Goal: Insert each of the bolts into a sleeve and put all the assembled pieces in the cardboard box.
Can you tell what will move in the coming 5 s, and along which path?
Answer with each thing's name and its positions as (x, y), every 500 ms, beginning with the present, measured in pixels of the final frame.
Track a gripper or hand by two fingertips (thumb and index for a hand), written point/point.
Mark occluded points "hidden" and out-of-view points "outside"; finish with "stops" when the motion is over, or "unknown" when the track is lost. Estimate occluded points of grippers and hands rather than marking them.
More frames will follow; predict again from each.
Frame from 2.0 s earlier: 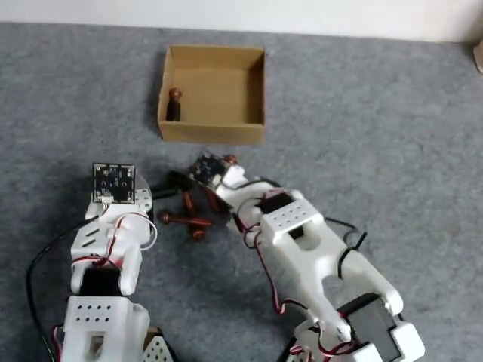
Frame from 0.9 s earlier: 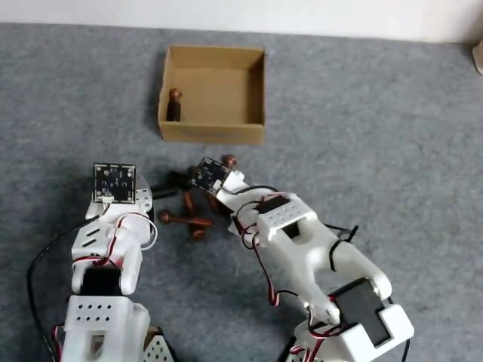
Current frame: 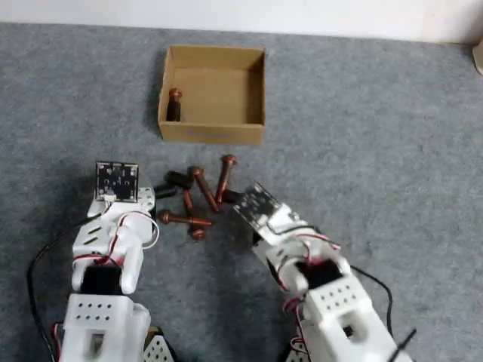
copper bolt: (184, 219) (184, 219) (184, 219) (183, 220) (177, 224) (170, 228) (167, 230) hidden hidden hidden (183, 238)
copper bolt: (192, 216) (192, 216) (192, 216) (192, 216) (188, 218) (184, 220) (182, 222) (182, 222) hidden (192, 236) (192, 236)
left gripper: (132, 168)/(141, 168) (157, 170)/(166, 171) (162, 196)/(169, 192) (174, 214)/(181, 210) (169, 219)/(177, 214) (165, 223)/(173, 218) (164, 224)/(172, 220) (171, 222)/(181, 219) (177, 226)/(211, 227) (172, 234)/(233, 232) (169, 235)/(210, 223)

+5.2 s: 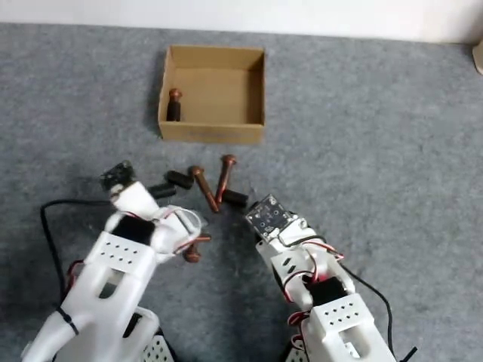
copper bolt: (183, 238) (183, 238) (183, 238) (183, 247) (177, 220) (171, 194) (165, 167) (158, 150) (192, 161) (209, 165) (212, 165)
copper bolt: (192, 236) (192, 236) (192, 236) (192, 236) (193, 243) (194, 250) (195, 257) stops
left gripper: (168, 235)/(201, 219) (159, 243)/(180, 224) (163, 247)/(178, 228) (169, 248)/(176, 238) (166, 222)/(175, 214) (163, 195)/(174, 190) (159, 169)/(173, 166) (148, 134)/(167, 129) (174, 141)/(195, 133) (192, 145)/(215, 139) (196, 145)/(219, 140)
right gripper: (249, 212)/(260, 201) (249, 212)/(260, 201) (249, 212)/(260, 201) (249, 212)/(260, 201) (249, 212)/(260, 201) (249, 212)/(260, 201) (249, 212)/(260, 201) (221, 201)/(234, 191) (215, 194)/(229, 182) stops

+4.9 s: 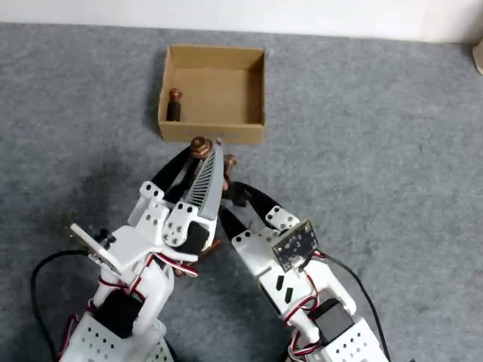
black sleeve: (227, 188) (226, 189) (222, 192) hidden (229, 191) (229, 191) (229, 191) (229, 192) (222, 174) (209, 146) hidden
copper bolt: (212, 164) (210, 166) (205, 165) (217, 175) (227, 188) (230, 193) (230, 193) (230, 194) (222, 176) (210, 148) hidden
left gripper: (196, 145)/(220, 140) (195, 145)/(217, 140) (190, 143)/(211, 138) (202, 153)/(223, 149) (208, 164)/(241, 171) (194, 169)/(234, 178) (168, 171)/(206, 172) (142, 170)/(178, 165) (125, 166)/(160, 160) (122, 166)/(154, 160) (115, 167)/(147, 159)
right gripper: (217, 195)/(230, 182) (216, 195)/(229, 182) (212, 198)/(225, 185) (215, 196)/(229, 184) (217, 195)/(232, 183) (217, 195)/(232, 183) (217, 196)/(232, 183) (218, 197)/(233, 183) (211, 181)/(227, 167) (183, 130)/(197, 117) (165, 95)/(178, 84)

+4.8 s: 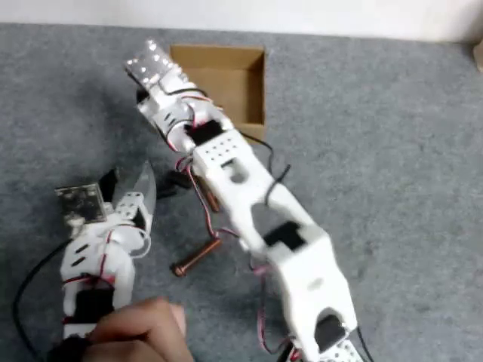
cardboard box: (212, 94) (212, 94) (212, 94) (212, 94) (212, 94) (212, 94) (212, 94) (212, 94) (212, 94) (217, 94) (223, 94)
copper bolt with black sleeve: hidden hidden hidden hidden hidden hidden hidden (174, 108) (174, 108) (178, 109) (183, 111)
black sleeve: hidden hidden hidden hidden (245, 82) hidden hidden (217, 102) (209, 117) hidden hidden
copper bolt: hidden hidden hidden hidden (246, 84) hidden hidden (219, 103) (211, 118) hidden hidden
left gripper: (117, 167)/(148, 160) (113, 167)/(146, 158) (113, 167)/(146, 158) (113, 167)/(146, 158) (113, 167)/(146, 158) (109, 167)/(142, 158) (106, 164)/(140, 155) (86, 142)/(126, 134) (88, 81)/(105, 80) (127, 101)/(142, 100) (166, 121)/(180, 119)
right gripper: (158, 93)/(171, 81) (177, 99)/(189, 88) (177, 102)/(189, 91) (176, 102)/(190, 90) (174, 102)/(203, 84) (138, 64)/(181, 42) (131, 44)/(189, 17) (260, 26)/(300, 9) (361, 76)/(407, 62) (342, 152)/(378, 139) (323, 228)/(350, 216)
hand on the left: (85, 354)/(93, 333) (100, 342)/(106, 318) (110, 340)/(116, 318) (99, 339)/(115, 321) (75, 358)/(88, 341) outside outside outside (34, 352)/(20, 327) outside outside

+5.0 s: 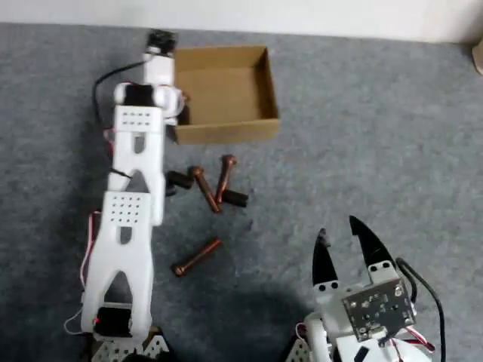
cardboard box: (223, 94) (228, 93) (234, 93) (239, 92) stops
copper bolt with black sleeve: (183, 111) (190, 112) (196, 112) (201, 113) stops
left gripper: (166, 121)/(180, 119) (147, 110)/(164, 109) (129, 99)/(148, 99) (119, 106)/(138, 108) (139, 175)/(151, 177) (136, 188)/(145, 190) (134, 189)/(144, 191) (134, 189)/(144, 191) (136, 191)/(145, 192) (135, 190)/(145, 192) (152, 187)/(166, 186)
right gripper: (323, 228)/(350, 216) (317, 218)/(343, 205) (311, 207)/(337, 195) (289, 207)/(313, 192) (214, 238)/(237, 214) (204, 226)/(227, 198) (216, 201)/(243, 172) (226, 204)/(248, 181) (230, 205)/(242, 190) (230, 203)/(241, 190) (234, 202)/(246, 190)

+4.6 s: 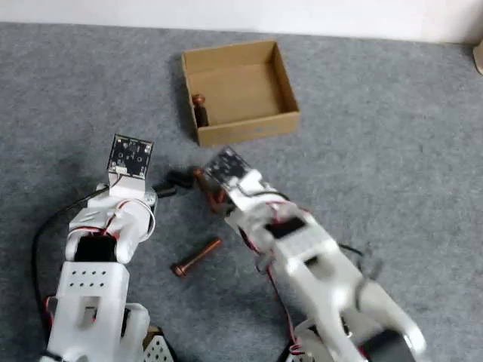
black sleeve: hidden hidden hidden hidden hidden hidden (255, 190) (252, 185) (248, 186) (239, 191) (240, 192)
copper bolt: (205, 188) (205, 188) (206, 188) (206, 188) (205, 189) (206, 197) (194, 178) (182, 155) (179, 150) (202, 152) (211, 158)
left gripper: (135, 190)/(145, 192) (156, 186)/(171, 185) (176, 182)/(197, 179) (192, 180)/(214, 175) (195, 183)/(208, 179) (199, 191)/(212, 190) (189, 172)/(201, 171) (179, 154)/(193, 151) (172, 148)/(187, 142) (195, 150)/(211, 146) (204, 155)/(219, 152)
right gripper: (229, 202)/(241, 190) (235, 202)/(247, 190) (241, 202)/(253, 190) (244, 201)/(257, 190) (244, 201)/(257, 190) (244, 201)/(257, 190) (243, 188)/(257, 179) (237, 181)/(252, 170) (233, 182)/(248, 170) (223, 189)/(239, 177) (223, 190)/(239, 177)

